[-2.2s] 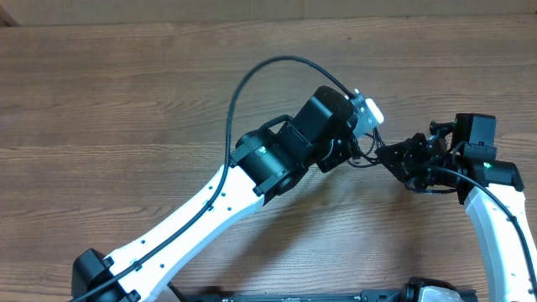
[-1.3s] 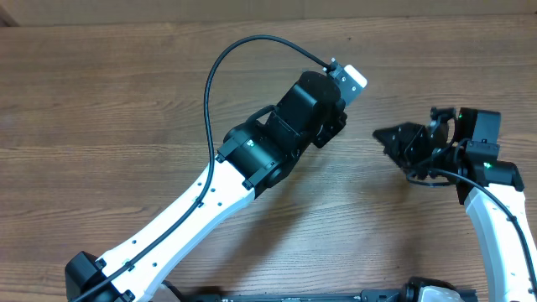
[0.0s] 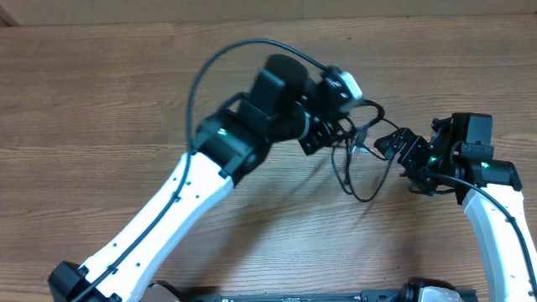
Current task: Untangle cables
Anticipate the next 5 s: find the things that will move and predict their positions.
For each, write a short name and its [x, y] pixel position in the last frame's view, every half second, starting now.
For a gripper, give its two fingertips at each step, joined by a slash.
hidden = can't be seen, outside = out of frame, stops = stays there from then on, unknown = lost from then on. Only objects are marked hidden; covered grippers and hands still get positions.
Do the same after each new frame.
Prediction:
black cable with small silver plug: [357, 147] [344, 144] [349, 162] [335, 161] [306, 147] [281, 145] [265, 160] stops
black cable with large USB plug: [355, 149] [341, 146] [344, 165] [330, 164] [303, 149] [278, 147] [259, 163] stops
black cable with dark plugs: [355, 149] [341, 146] [344, 165] [330, 164] [303, 149] [278, 147] [259, 163] stops
robot's left gripper: [346, 111]/[346, 111] [326, 108]/[326, 108] [341, 149]/[341, 150] [354, 159]/[354, 160] [310, 121]/[310, 121] [264, 105]/[302, 129] [242, 123]/[282, 141] [246, 151]/[266, 160] [222, 155]/[260, 167] [220, 164]/[257, 170] [221, 137]/[257, 150]
robot's right gripper: [380, 146]/[407, 171] [371, 136]/[383, 150] [377, 108]/[377, 108] [380, 116]/[381, 119] [376, 120]/[393, 149] [375, 122]/[393, 150] [374, 125]/[393, 152] [376, 129]/[397, 156] [379, 135]/[401, 162] [380, 140]/[406, 164] [380, 139]/[407, 162]

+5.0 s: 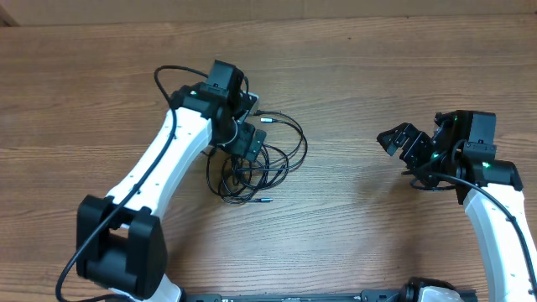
black cable with small silver plug: [264, 161] [264, 161] [263, 161] [260, 163] [271, 156] [294, 115] [319, 122] [340, 108] [342, 118] [339, 133] [347, 148]
black cable with large USB plug: [258, 164] [258, 164] [256, 164] [253, 166] [265, 159] [289, 115] [315, 122] [336, 110] [339, 120] [337, 135] [344, 145]
black cable with dark plugs: [258, 164] [258, 164] [256, 164] [253, 166] [265, 159] [289, 115] [315, 122] [336, 110] [339, 119] [337, 134] [338, 138]
robot's left gripper: [221, 137]/[257, 150] [220, 146]/[252, 161] [229, 166]/[257, 182] [227, 175]/[250, 186] [249, 175]/[249, 175] [281, 97]/[281, 97] [321, 100]/[321, 100] [342, 82]/[342, 82] [303, 77]/[303, 78] [318, 96]/[318, 96] [346, 99]/[346, 99]
robot's right gripper: [380, 139]/[407, 162] [380, 139]/[407, 162] [380, 140]/[407, 163] [380, 141]/[407, 165] [380, 141]/[407, 165] [364, 131]/[384, 148] [332, 136]/[353, 145] [340, 138]/[370, 153] [323, 146]/[345, 158] [317, 134]/[332, 140] [336, 143]/[364, 159]

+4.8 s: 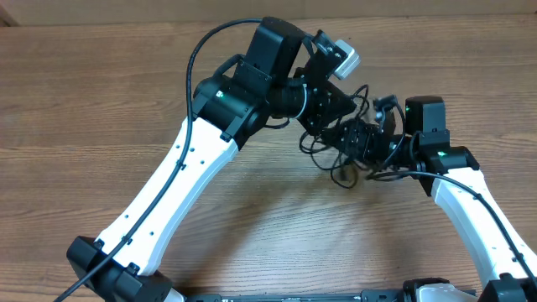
black cable with small silver plug: [337, 143] [362, 156] [273, 119] [178, 149] [178, 149] [178, 149] [178, 149] [176, 146] [185, 144] [236, 124] [287, 110]
black cable with large USB plug: [336, 144] [357, 147] [258, 116] [164, 153] [164, 153] [164, 153] [165, 152] [166, 148] [176, 146] [231, 121] [283, 107]
black cable with dark plugs: [336, 143] [342, 130] [243, 107] [161, 154] [161, 154] [161, 154] [161, 153] [163, 148] [172, 146] [228, 119] [283, 103]
robot's left gripper: [352, 105]/[352, 105] [301, 70]/[301, 70] [186, 38]/[186, 38] [187, 62]/[189, 62] [140, 111]/[181, 106] [145, 160]/[182, 146] [152, 177]/[186, 159] [151, 172]/[177, 157] [161, 168]/[169, 162] [215, 107]/[215, 106] [279, 117]/[280, 117]
robot's right gripper: [323, 136]/[345, 148] [346, 144]/[377, 161] [353, 145]/[386, 162] [353, 142]/[385, 160] [353, 142]/[385, 161] [353, 142]/[385, 161] [353, 142]/[385, 161] [353, 142]/[385, 161] [353, 142]/[385, 161] [352, 142]/[384, 160] [327, 134]/[353, 143]

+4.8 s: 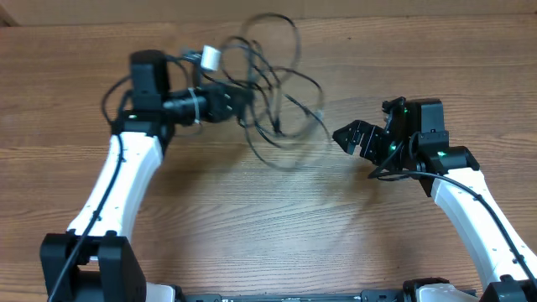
black cable with small silver plug: [275, 99] [304, 126] [327, 138] [321, 131] [287, 114] [290, 133] [312, 137] [308, 143] [290, 150] [277, 158] [271, 161]
black cable with large USB plug: [271, 94] [302, 128] [324, 144] [320, 136] [285, 120] [287, 139] [309, 143] [291, 146] [253, 161] [231, 189] [231, 189]
black cable with dark plugs: [270, 91] [302, 122] [326, 138] [320, 131] [285, 114] [287, 135] [309, 139] [291, 144] [255, 159] [237, 185] [237, 185]
robot's left gripper: [257, 99]/[257, 99] [291, 122]/[291, 122] [315, 134]/[315, 134] [311, 119]/[311, 119] [272, 112]/[272, 112] [292, 127]/[293, 128] [319, 135]/[319, 136] [274, 113]/[275, 113] [212, 109]/[213, 109] [171, 104]/[188, 104] [189, 127]/[219, 128]
robot's right gripper: [335, 135]/[363, 147] [320, 135]/[342, 140] [330, 133]/[358, 142] [346, 143]/[379, 155] [330, 133]/[357, 141] [309, 130]/[323, 125] [313, 138]/[341, 144] [349, 143]/[384, 157] [359, 147]/[394, 163] [371, 143]/[404, 163] [354, 143]/[386, 155]

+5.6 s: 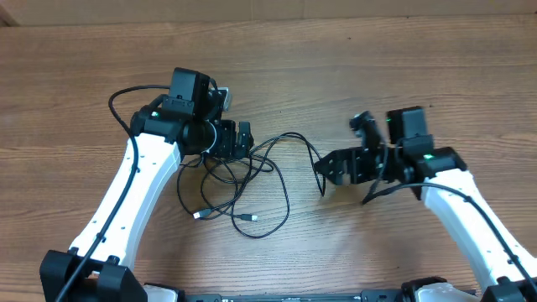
black cable with small silver plug: [264, 164] [264, 164] [268, 159] [297, 120] [318, 101] [334, 94] [336, 87] [340, 78] [350, 62] [415, 57] [516, 67]
black cable with large USB plug: [231, 189] [231, 189] [232, 188] [258, 181] [280, 168] [298, 153] [285, 156] [268, 155] [238, 153] [214, 153] [203, 154]
black cable with dark plugs: [237, 185] [237, 185] [238, 184] [260, 178] [279, 168] [295, 154] [283, 158] [267, 155] [240, 148] [218, 144] [208, 144]
robot's left gripper: [212, 142]/[251, 142] [204, 140]/[242, 137] [204, 139]/[242, 137] [205, 140]/[243, 138] [218, 141]/[255, 140] [253, 122]/[286, 125] [295, 132]/[320, 138] [258, 159]/[292, 159] [222, 159]/[256, 154] [192, 161]/[226, 150] [186, 162]/[220, 151]
robot's right gripper: [319, 165]/[348, 160] [312, 182]/[336, 177] [325, 157]/[325, 157] [351, 28]/[351, 28] outside outside outside outside outside outside outside

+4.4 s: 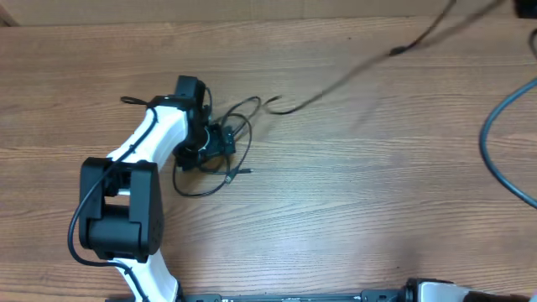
black cable with small silver plug: [390, 57] [516, 55] [516, 114] [520, 147] [513, 155] [509, 158] stops
black cable with large USB plug: [216, 153] [203, 154] [203, 154] [203, 155] [204, 157] [205, 158] [206, 160] [208, 163] [213, 158] [225, 147] [252, 145]
black cable with dark plugs: [221, 144] [208, 144] [208, 144] [208, 144] [209, 146] [209, 147] [210, 143] [214, 126] [221, 104] [236, 98] [262, 105]
robot's left gripper: [198, 160]/[232, 151] [186, 162]/[220, 150] [188, 163]/[222, 153] [189, 164]/[224, 154] [202, 160]/[215, 156] [204, 141]/[215, 138] [210, 137]/[210, 137] [216, 50]/[216, 50] outside outside outside
robot's right gripper: outside outside outside outside [534, 8]/outside [521, 10]/outside [511, 24]/outside [462, 33]/[498, 48] [376, 46]/[402, 41] [275, 89]/[286, 52] [238, 73]/[243, 59]

